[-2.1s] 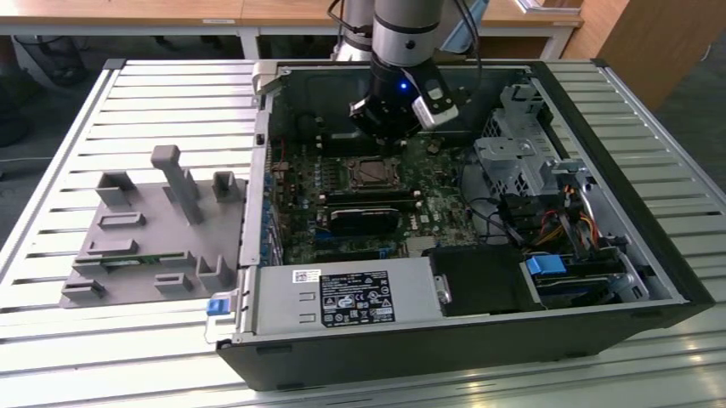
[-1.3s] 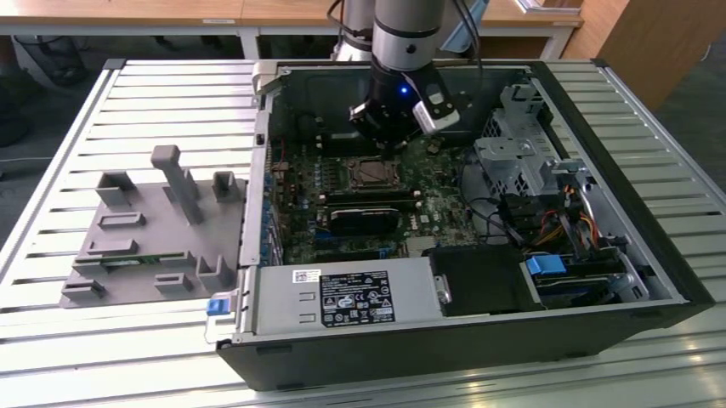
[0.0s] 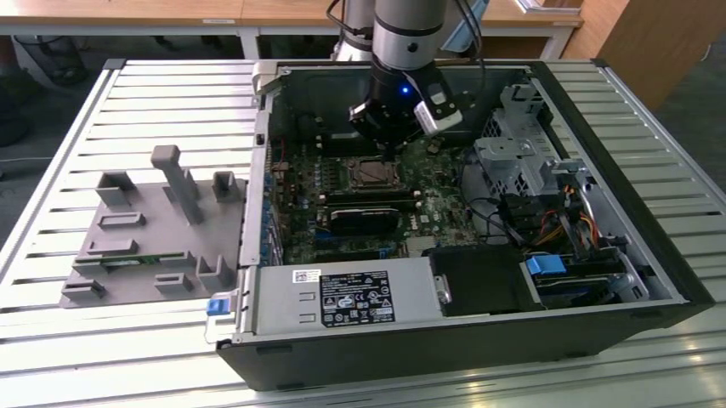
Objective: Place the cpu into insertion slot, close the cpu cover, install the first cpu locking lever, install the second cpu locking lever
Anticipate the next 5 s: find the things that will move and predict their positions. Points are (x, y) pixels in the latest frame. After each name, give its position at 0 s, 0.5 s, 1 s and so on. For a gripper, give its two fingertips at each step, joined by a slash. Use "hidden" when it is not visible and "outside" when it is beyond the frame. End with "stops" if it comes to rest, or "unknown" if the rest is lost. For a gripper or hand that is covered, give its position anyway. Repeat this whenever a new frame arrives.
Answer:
gripper: (388, 161)/(388, 161) (386, 164)/(386, 164) (386, 167)/(386, 167) (387, 170)/(386, 170) (387, 171)/(386, 171) (387, 170)/(386, 170) (387, 173)/(387, 173) (386, 176)/(386, 176) (380, 178)/(379, 178) (374, 179)/(374, 179) (371, 181)/(371, 181)

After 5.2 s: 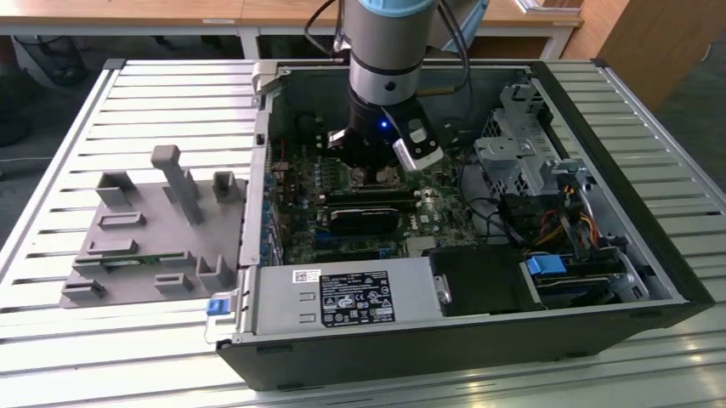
gripper: (371, 182)/(370, 182) (369, 182)/(369, 182) (366, 183)/(365, 183) (365, 185)/(364, 185) (364, 187)/(364, 187) (362, 190)/(361, 190) (359, 190)/(358, 190) stops

